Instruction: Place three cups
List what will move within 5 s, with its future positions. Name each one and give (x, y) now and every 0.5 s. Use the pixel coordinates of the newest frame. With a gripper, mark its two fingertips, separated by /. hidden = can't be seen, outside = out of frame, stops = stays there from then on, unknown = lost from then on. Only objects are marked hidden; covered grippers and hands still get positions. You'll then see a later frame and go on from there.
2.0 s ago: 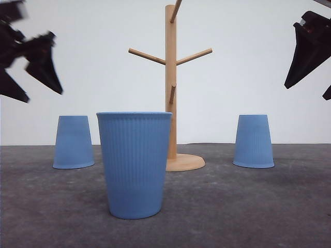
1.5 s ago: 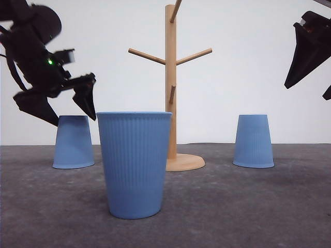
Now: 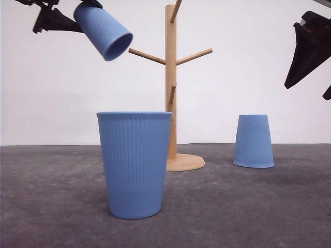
blue ribbed cup: (103, 32) (130, 54) (137, 66) stops
blue ribbed cup: (253, 142) (253, 142) (253, 142) (253, 142) (253, 142) (252, 142) (251, 142) (241, 129) (243, 51) (231, 45) (214, 58)
left gripper: (102, 7)/(86, 33) (129, 30)/(114, 56) (132, 27)/(112, 60) (98, 17)/(71, 42) (44, 8)/(7, 13) outside outside outside outside outside outside
right gripper: (286, 87)/(324, 99) (286, 87)/(324, 99) (288, 89)/(326, 100) (281, 84)/(325, 96) (258, 103)/(299, 113) (248, 115)/(283, 122) (238, 127)/(266, 131) (232, 113)/(255, 122) (246, 28)/(258, 54) (236, 17)/(248, 45) (218, 26)/(235, 53)

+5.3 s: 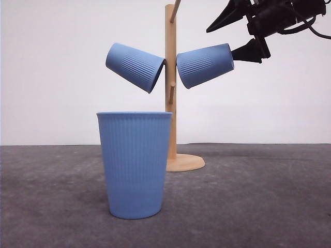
blue ribbed cup: (134, 163) (134, 163) (134, 163) (129, 160) (122, 156) (120, 103) (124, 32) hidden hidden hidden hidden
left gripper: outside (51, 0)/(16, 5) (66, 38)/(29, 68) (83, 85)/(59, 102) (100, 133)/(90, 133) (102, 90)/(93, 93) (116, 19)/(107, 26) outside outside outside outside
right gripper: (207, 31)/(227, 57) (251, 7)/(277, 34) (241, 0)/(269, 15) (242, 16)/(270, 40) (243, 34)/(272, 68) (233, 22)/(255, 56) (217, 0)/(230, 29) (203, 0)/(202, 7) (193, 0)/(190, 0) (198, 0)/(197, 0) (204, 13)/(214, 45)

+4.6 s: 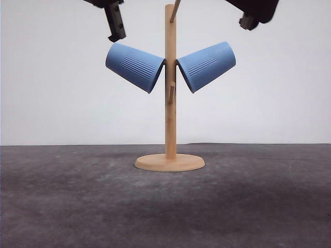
blue ribbed cup: hidden (208, 40) (199, 81) (180, 97) (176, 99) (174, 100) (173, 101) stops
left gripper: outside (117, 2)/(109, 24) (107, 18)/(94, 30) (106, 19)/(93, 32) (103, 22)/(89, 34) (103, 22)/(89, 34) (93, 20)/(79, 31) (71, 15)/(55, 24) (53, 11)/(36, 19) outside outside
right gripper: (199, 0)/(199, 0) (205, 16)/(218, 56) (192, 68)/(212, 112) (172, 84)/(186, 123) (166, 85)/(178, 122) (168, 76)/(181, 121) (182, 63)/(195, 112) (214, 45)/(226, 92) (240, 31)/(250, 77) outside outside

